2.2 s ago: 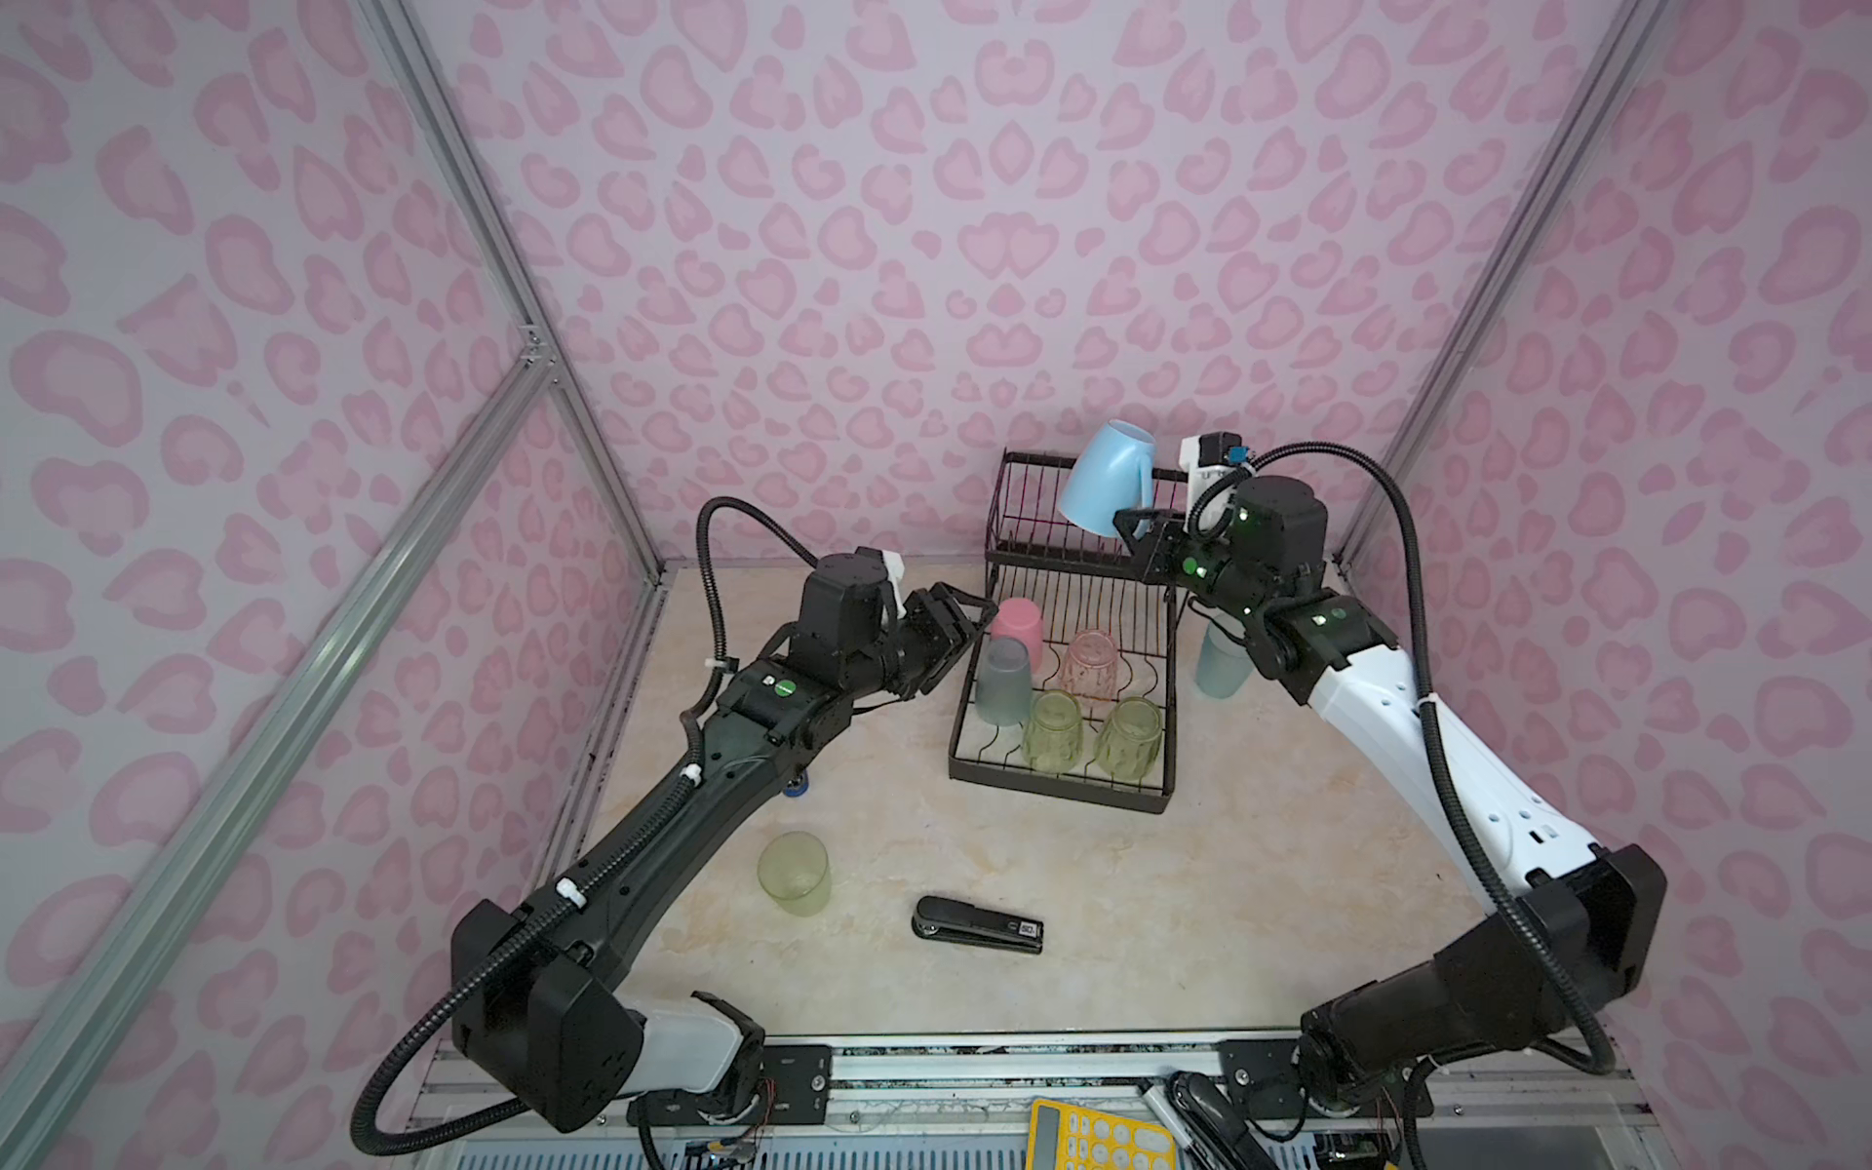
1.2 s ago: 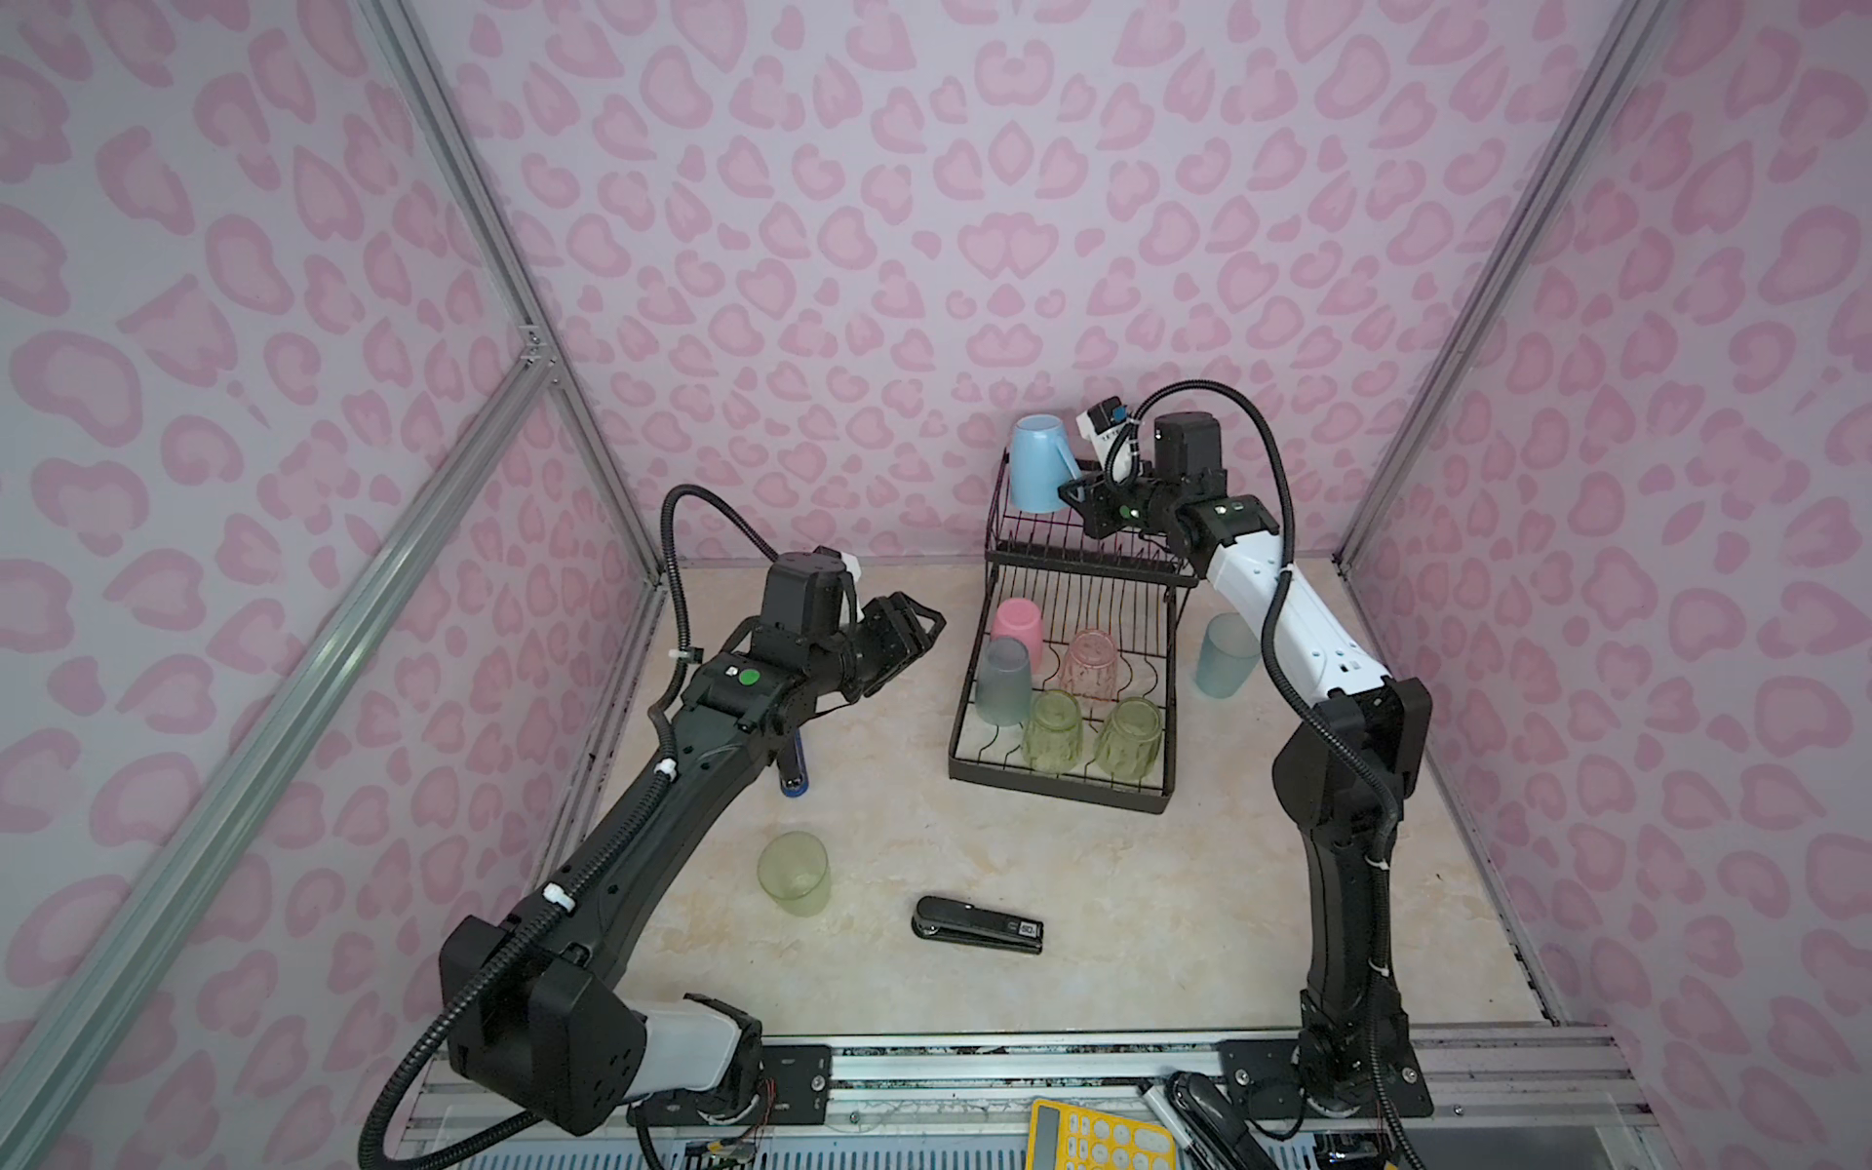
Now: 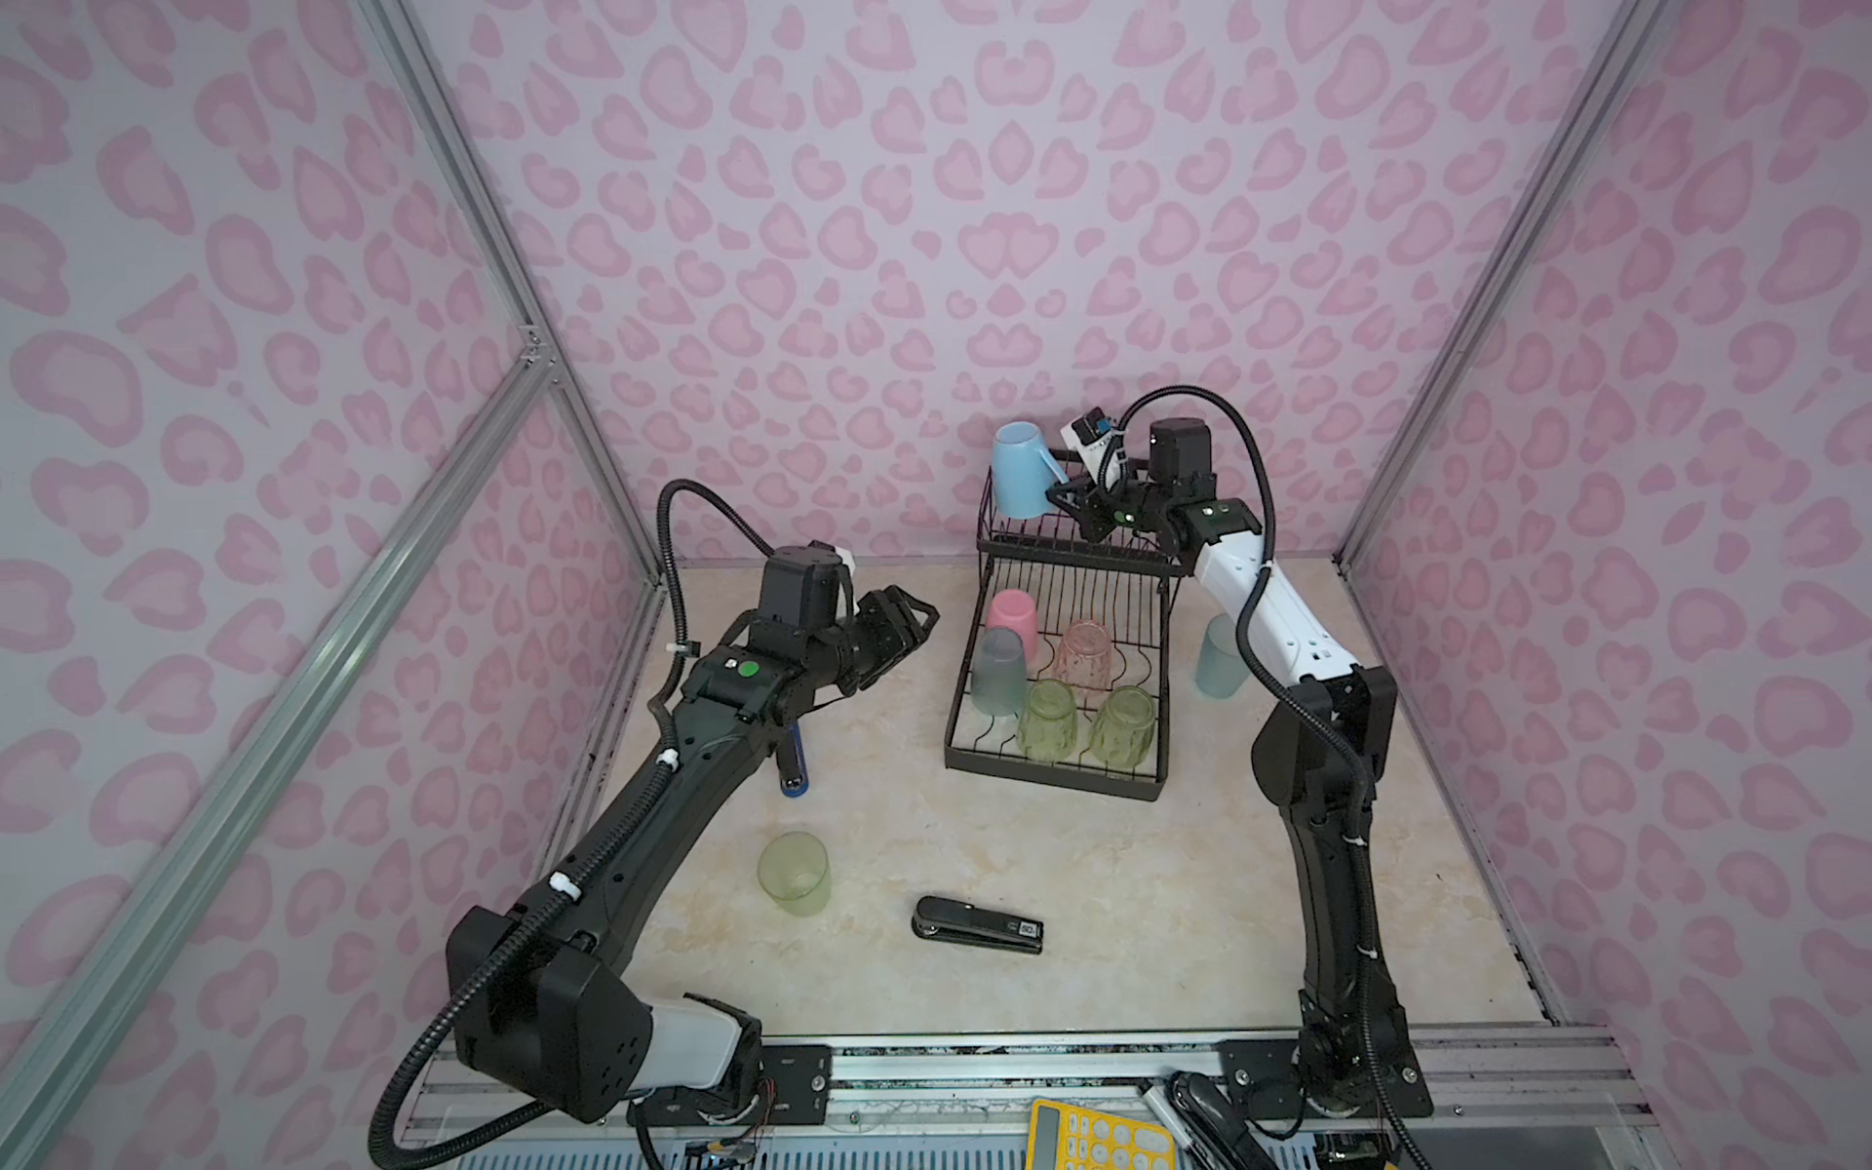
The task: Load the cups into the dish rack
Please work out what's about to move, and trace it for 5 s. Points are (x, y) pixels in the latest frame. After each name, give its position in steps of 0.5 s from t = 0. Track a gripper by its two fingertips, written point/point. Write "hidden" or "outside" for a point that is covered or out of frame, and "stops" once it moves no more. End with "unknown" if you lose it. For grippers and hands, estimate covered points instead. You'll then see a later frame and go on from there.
robot's left gripper: (902, 641)/(936, 613) (904, 642)/(937, 614) (902, 642)/(936, 613) (898, 643)/(931, 614) (883, 664)/(924, 631) (850, 719)/(900, 682) (809, 785)/(859, 749) (782, 848)/(828, 814) (805, 859)/(846, 831) (812, 859)/(837, 842) (816, 860)/(828, 852)
robot's right gripper: (1050, 495)/(1054, 491) (1048, 494)/(1053, 490) (1050, 500)/(1060, 491) (1048, 502)/(1063, 488) (1044, 506)/(1071, 483) (1050, 503)/(1083, 476) (1083, 561)/(1128, 544) (1093, 637)/(1140, 628) (1102, 657)/(1149, 648) (1112, 672)/(1158, 663) (1112, 675)/(1158, 665)

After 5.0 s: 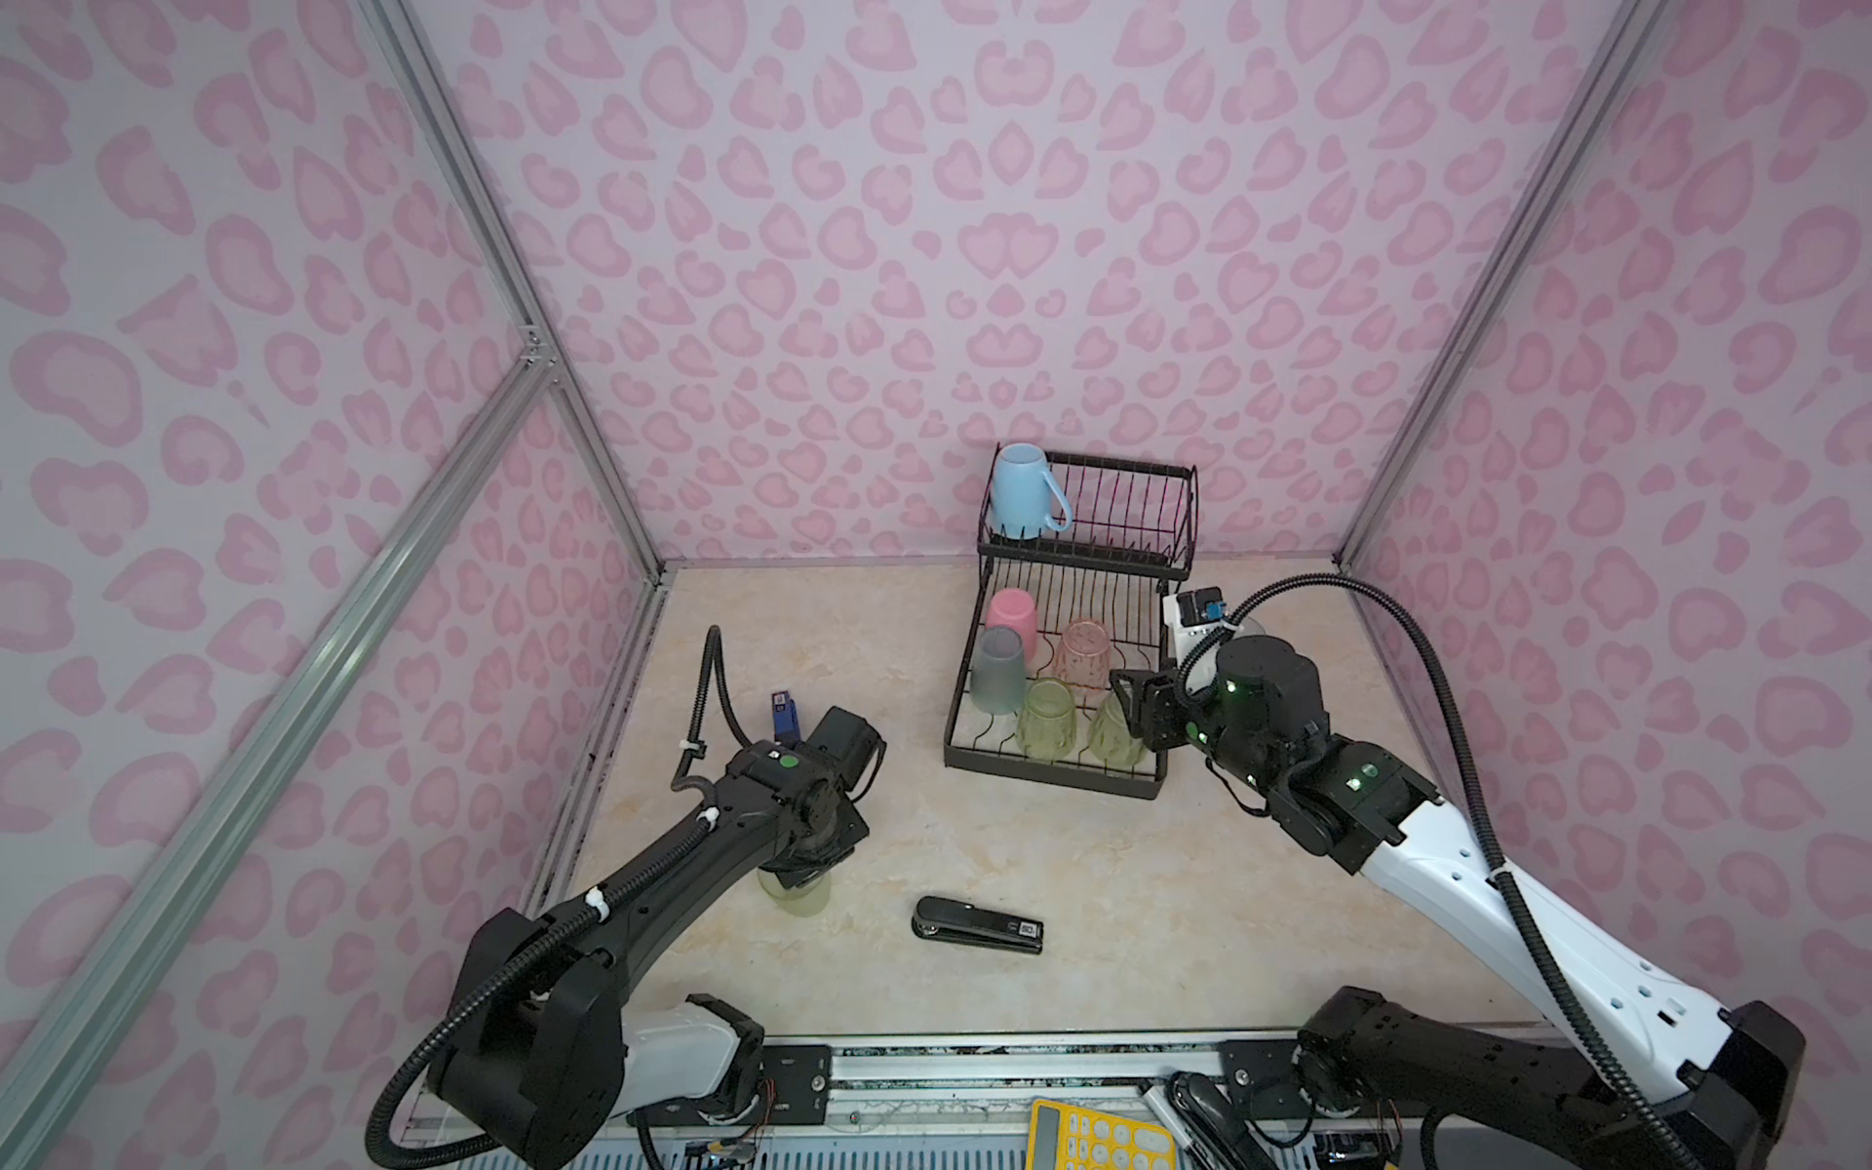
translucent pale green cup: (796, 872) (813, 838) (831, 803) (848, 769) (924, 703) (1000, 638) (1040, 614) (1057, 607) (1075, 605) (1086, 603) (1123, 561)
robot's left gripper: (816, 860)/(828, 852) (819, 848)/(826, 844) (831, 814)/(836, 811) (858, 760)/(862, 758) (931, 686)/(934, 684) (998, 630)/(1001, 629) (1032, 605)/(1034, 605) (1052, 603)/(1055, 603) (1071, 607)/(1074, 607) (1070, 607)/(1085, 605) (1041, 615)/(1082, 611)
robot's right gripper: (1112, 675)/(1158, 665) (1109, 677)/(1155, 668) (1104, 676)/(1149, 671) (1081, 677)/(1123, 681) (1070, 656)/(1104, 680) (1080, 614)/(1098, 662) (1085, 586)/(1088, 642) (1091, 557)/(1088, 615) (1087, 560)/(1086, 613) (1104, 558)/(1102, 601) (1145, 529)/(1151, 569)

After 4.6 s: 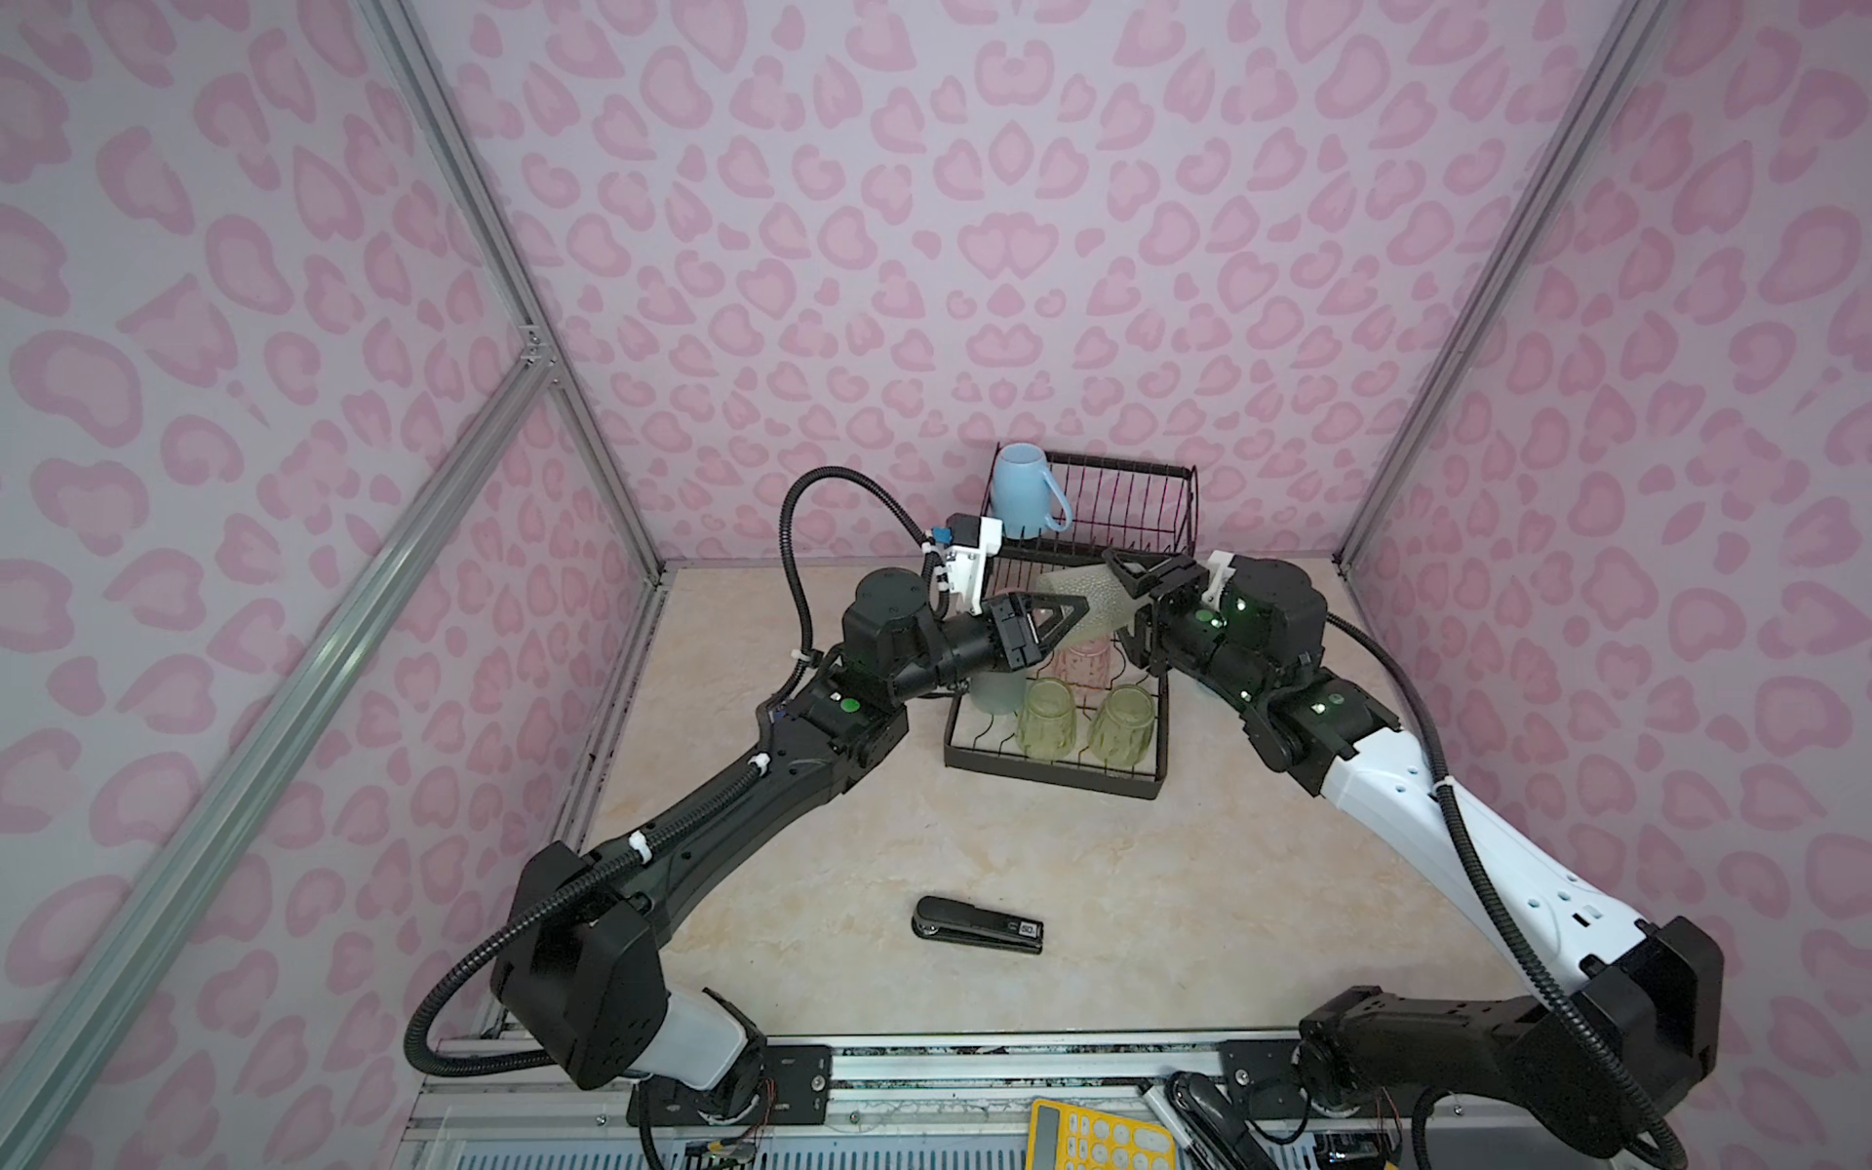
translucent pale green cup: (1088, 603) (1132, 550) (1158, 498) (1143, 466) (1119, 465) (1106, 483) (1103, 503) stops
robot's left gripper: (1067, 608)/(1086, 605) (1029, 620)/(1077, 614) (954, 646)/(1021, 635) (913, 658)/(982, 648) (901, 663)/(970, 656) (902, 664)/(971, 656) (907, 666)/(974, 658) (903, 672)/(970, 663) (895, 681)/(963, 672) (886, 702)/(953, 693) (883, 720)/(950, 713)
robot's right gripper: (1109, 555)/(1108, 598) (1156, 514)/(1167, 552) (1162, 450)/(1206, 467) (1119, 426)/(1168, 427) (1093, 422)/(1138, 421) (1083, 447)/(1125, 445) (1078, 465)/(1120, 463) (1070, 455)/(1123, 453) (1089, 410)/(1153, 410) (1270, 451)/(1331, 469) (1273, 580)/(1316, 600)

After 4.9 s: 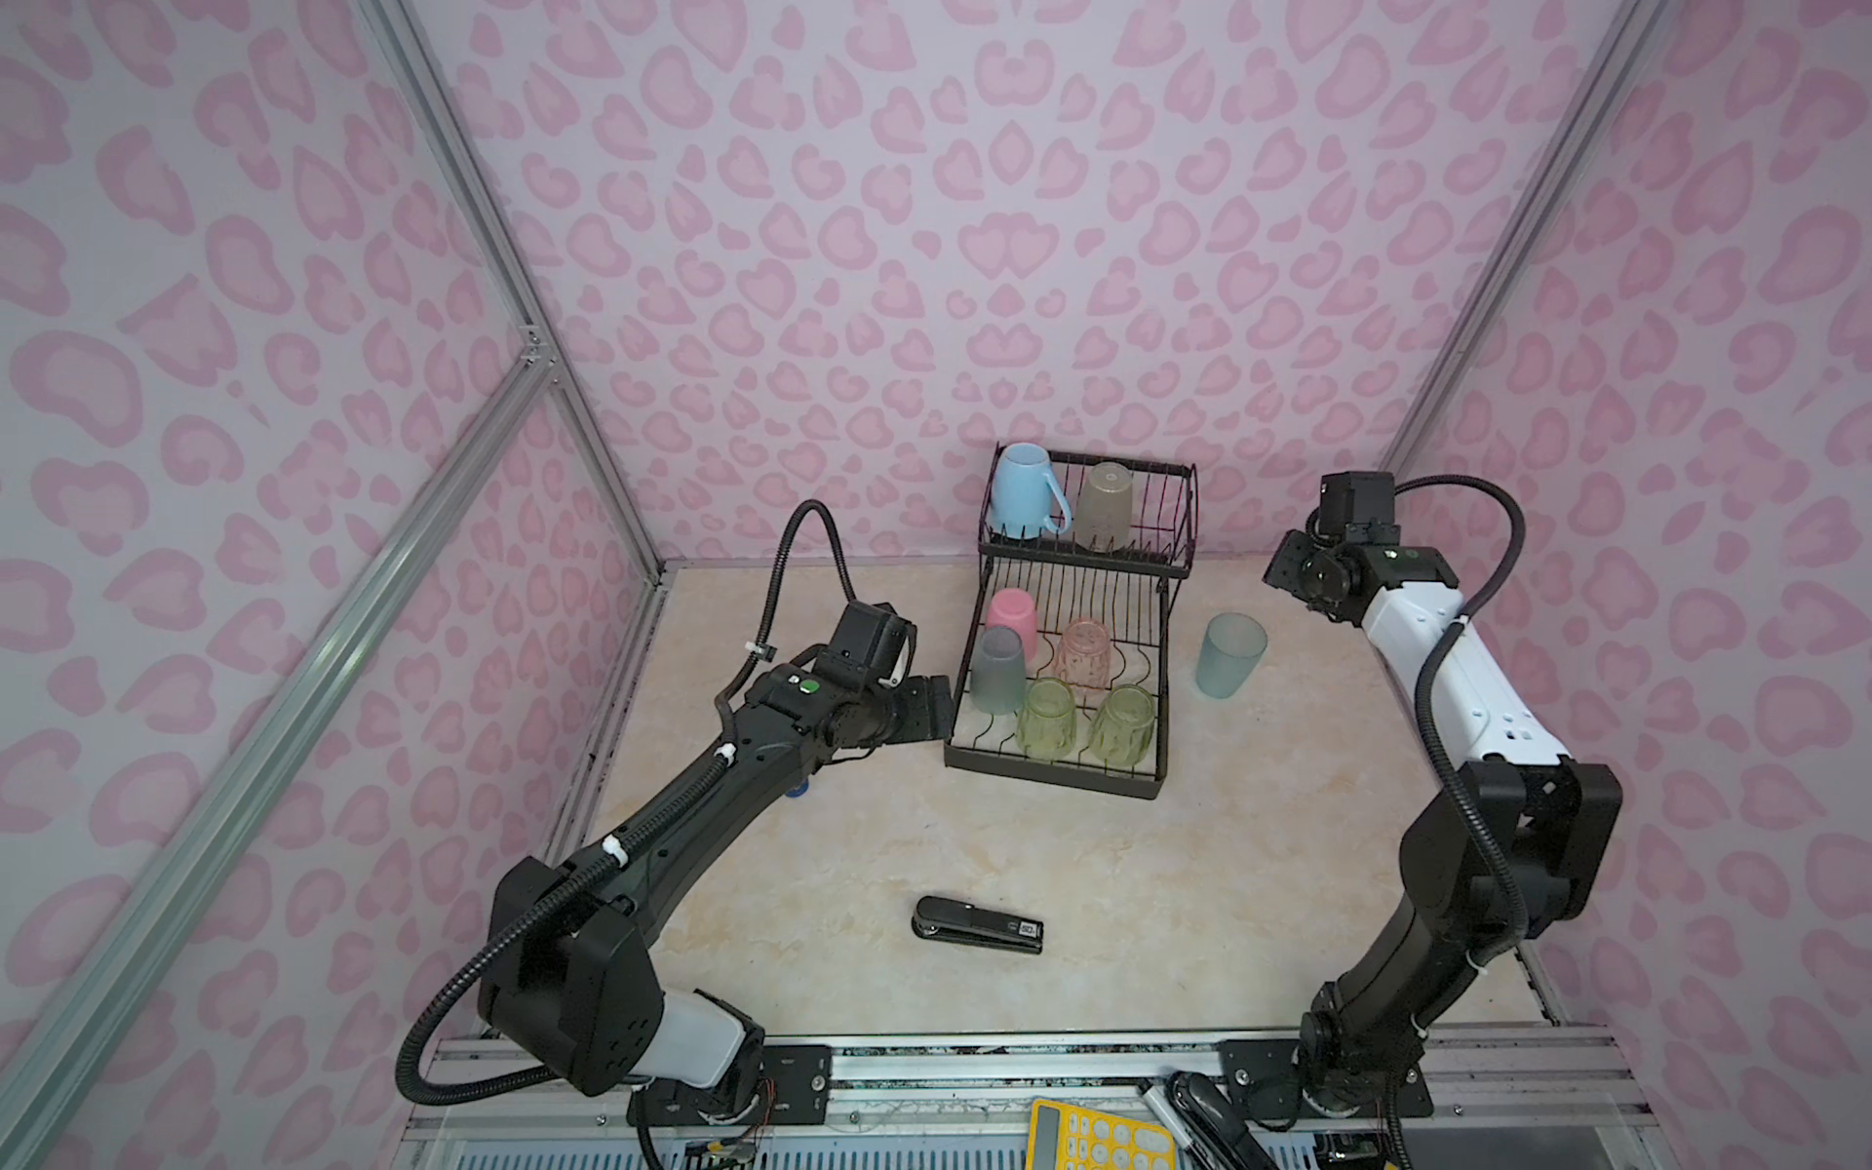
translucent teal cup: (1228, 655) (1228, 655) (1228, 655) (1221, 653) (1228, 631) (1247, 596) (1267, 562) (1163, 570) (1121, 585) (1100, 588) (1098, 592)
robot's left gripper: (885, 717)/(952, 710) (877, 726)/(945, 719) (878, 729)/(946, 722) (876, 732)/(943, 724) (874, 733)/(942, 724) (888, 734)/(954, 721) (923, 713)/(982, 687) (977, 650)/(999, 596) (1007, 611)/(1000, 549) (1048, 611)/(1040, 547) (1067, 605)/(1062, 545)
robot's right gripper: (1281, 564)/(1326, 585) (1261, 613)/(1295, 628) (1254, 649)/(1278, 660) (1253, 645)/(1263, 651) (1266, 628)/(1268, 629) (1329, 612)/(1331, 613) (1307, 572)/(1309, 573) (1205, 579)/(1207, 580) (1168, 595)/(1170, 595) (1145, 592)/(1145, 592) (1141, 599)/(1142, 599)

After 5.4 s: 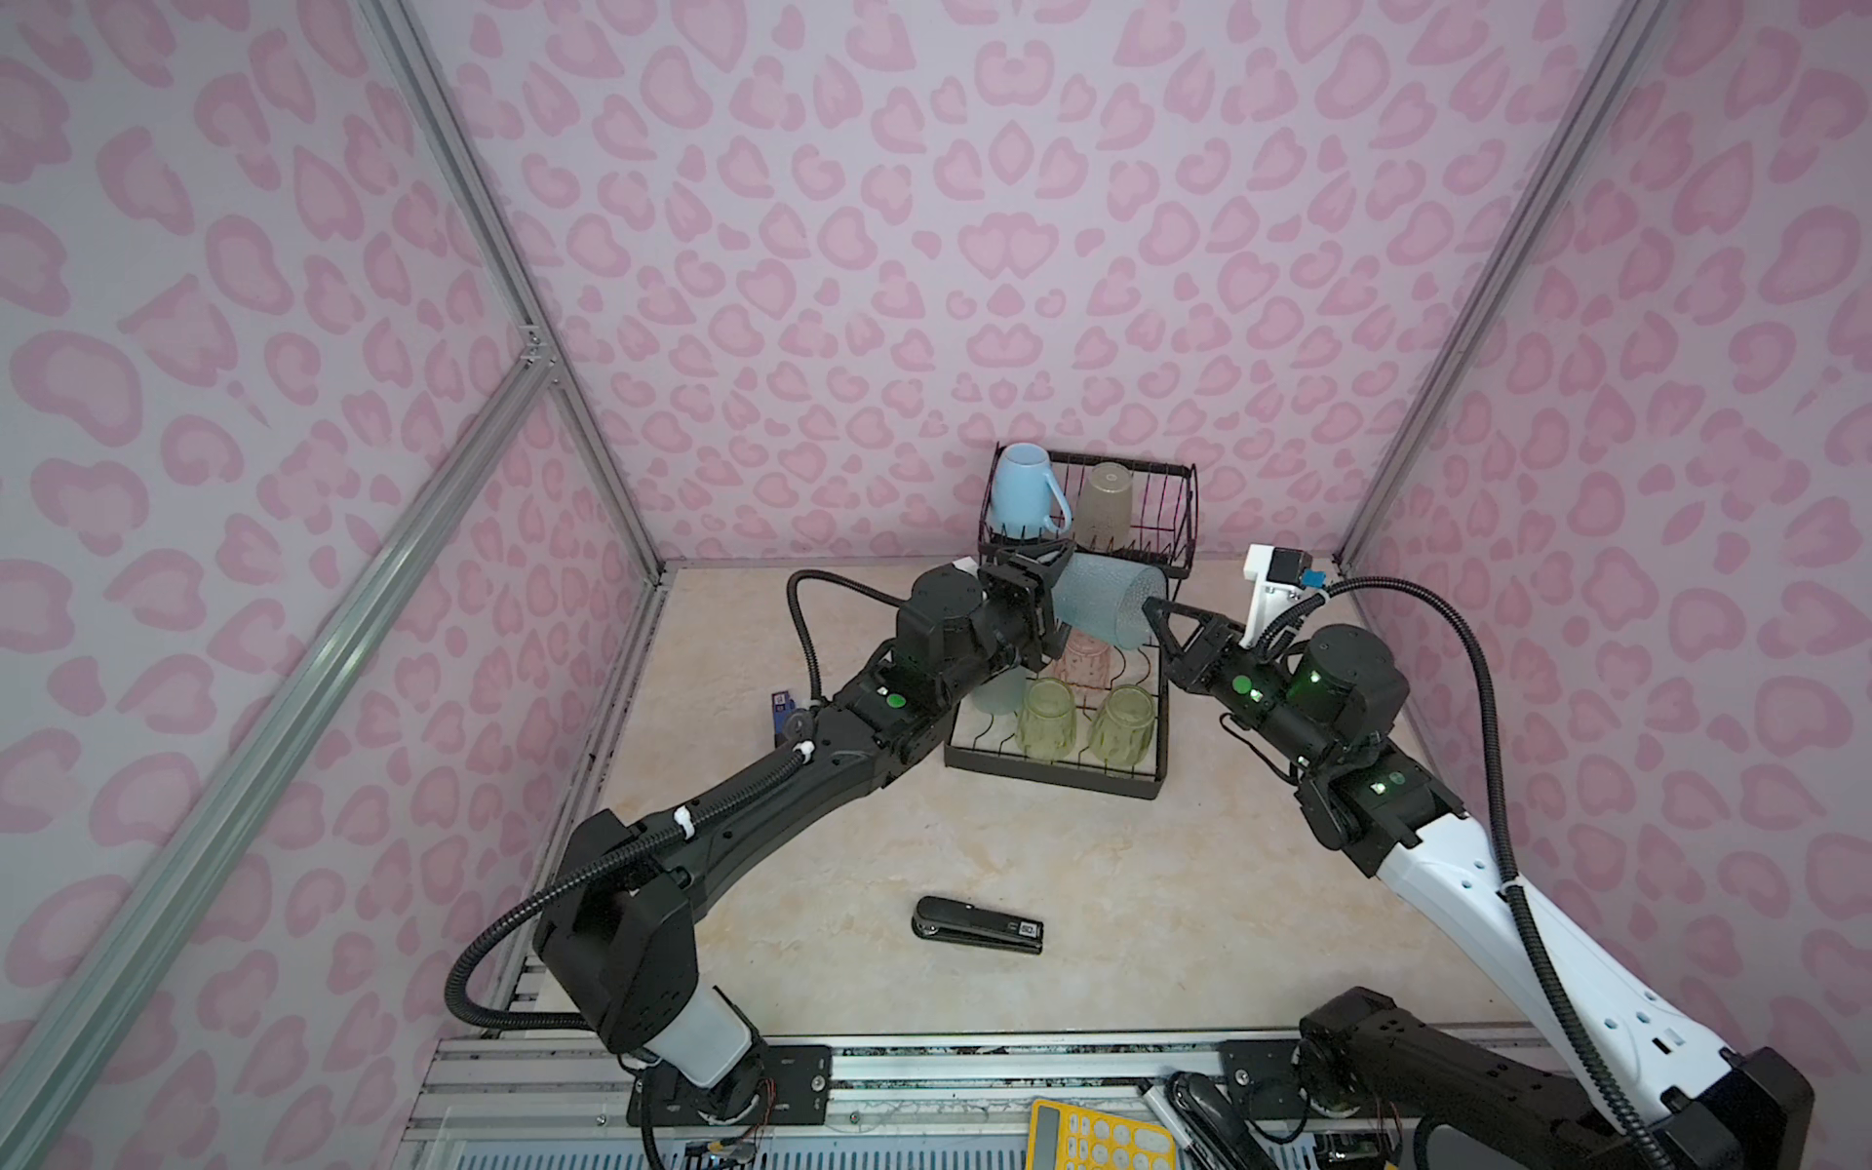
translucent teal cup: (1100, 597) (1109, 603) (1088, 565) (1111, 540) (1133, 515) (1127, 519) (1076, 567) (1027, 619) (977, 670) (1003, 661) (1027, 661)
robot's left gripper: (1080, 597)/(1077, 547) (1082, 600)/(1081, 549) (1050, 547)/(1066, 505) (1080, 478)/(1126, 461) (1111, 462)/(1163, 468) (1123, 455)/(1176, 467) (1060, 521)/(1114, 542) (953, 611)/(1009, 629) (956, 629)/(1005, 635) (978, 614)/(1019, 614) (1026, 613)/(1060, 631)
robot's right gripper: (1146, 603)/(1146, 604) (1153, 600)/(1162, 605) (1198, 618)/(1218, 629) (1206, 657)/(1232, 667) (1203, 687)/(1229, 691) (1195, 694)/(1220, 695) (1182, 663)/(1208, 658) (1114, 691)/(1139, 681) (1085, 677)/(1108, 674) (1075, 661)/(1097, 661) (1061, 692)/(1098, 655)

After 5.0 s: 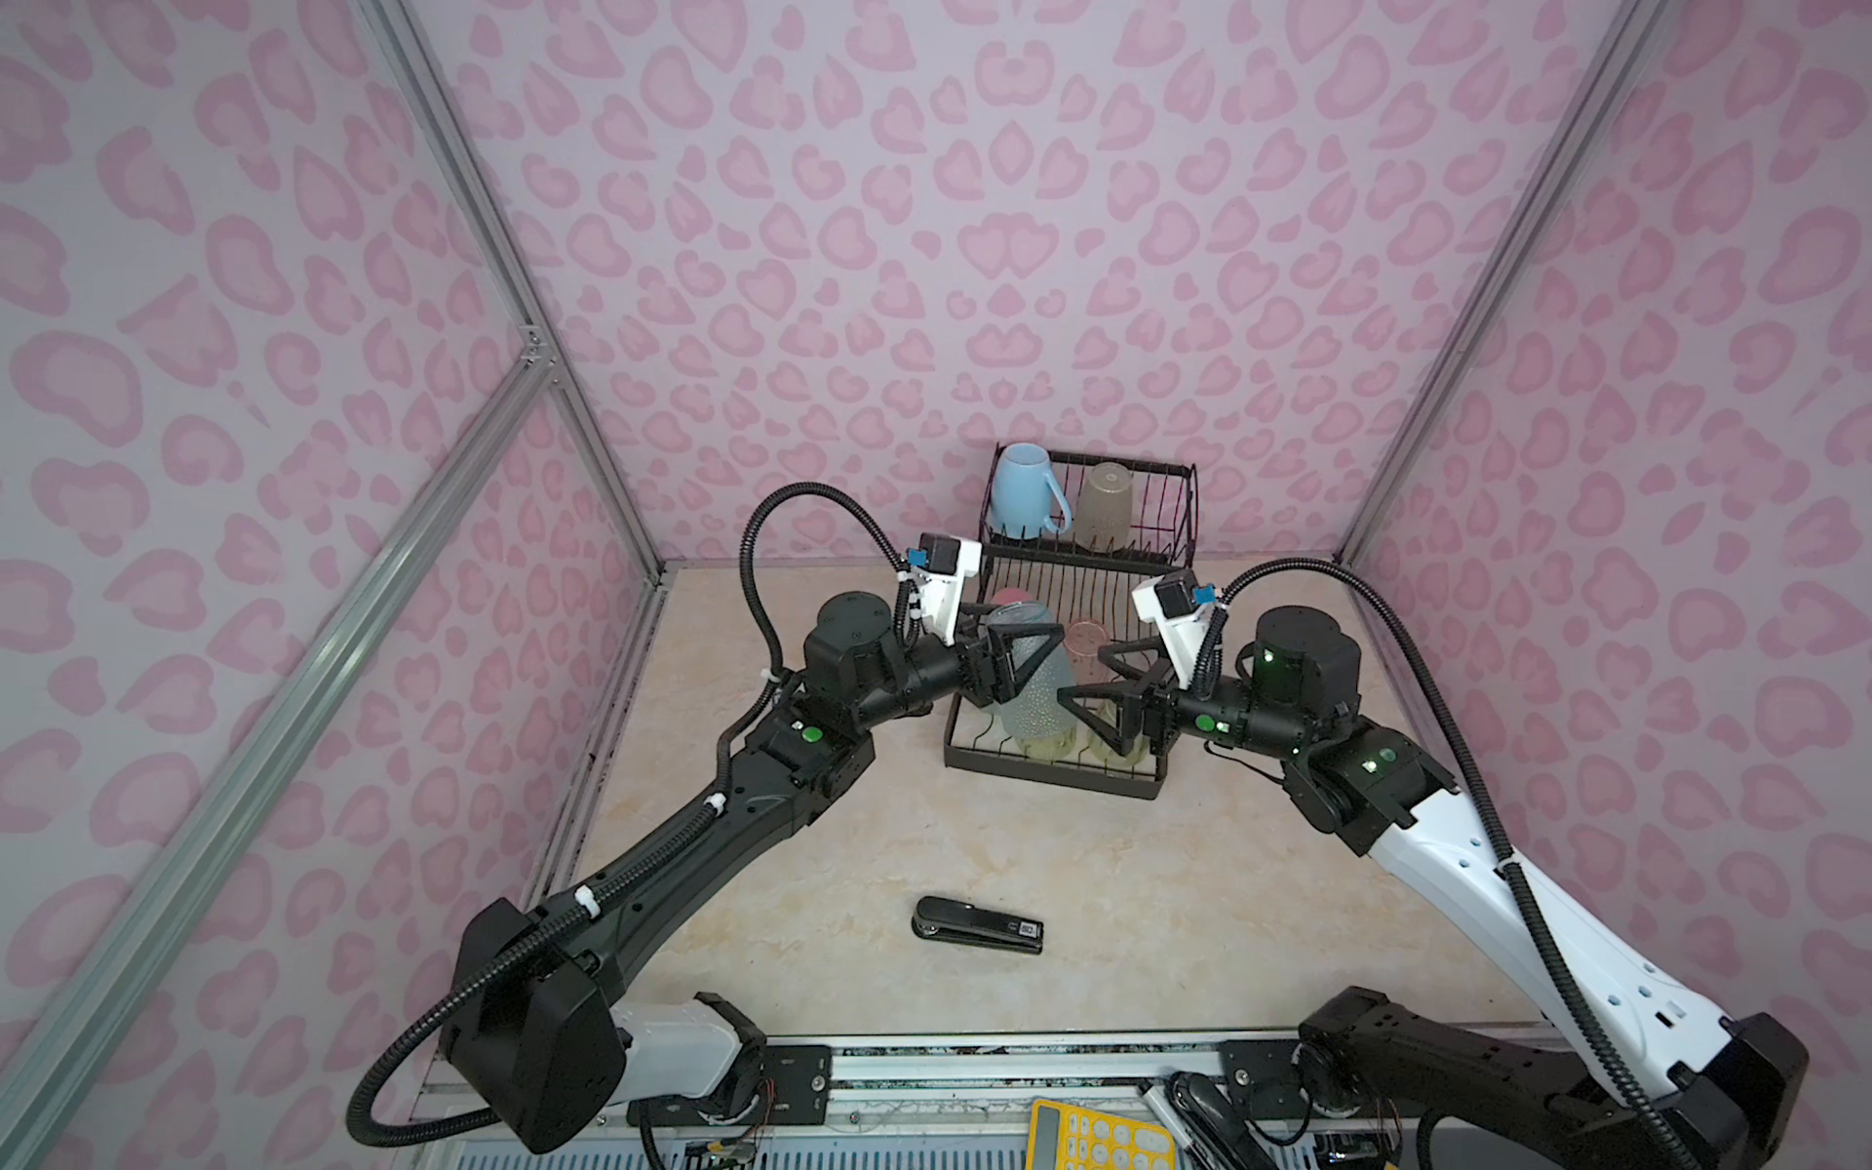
translucent teal cup: (1027, 661) (1044, 663) (1053, 658) (1054, 657) (1057, 653) (1060, 648) (1064, 641) (1069, 632) (1088, 617) (1129, 582) (1167, 506)
robot's left gripper: (1026, 613)/(1060, 631) (1054, 614)/(1082, 640) (1071, 607)/(1093, 639) (1074, 608)/(1094, 641) (1072, 608)/(1093, 639) (1073, 601)/(1095, 634) (1071, 594)/(1095, 626) (1060, 585)/(1090, 617) (1017, 564)/(1064, 589) (982, 572)/(1038, 586) (962, 605)/(1021, 615)
robot's right gripper: (1061, 692)/(1098, 655) (1063, 692)/(1088, 639) (1053, 685)/(1072, 631) (1048, 684)/(1062, 635) (1036, 681)/(1045, 643) (1036, 675)/(1046, 639) (1039, 667)/(1051, 632) (1042, 653)/(1061, 620) (1058, 635)/(1088, 606) (1092, 591)/(1136, 576) (1136, 507)/(1191, 504)

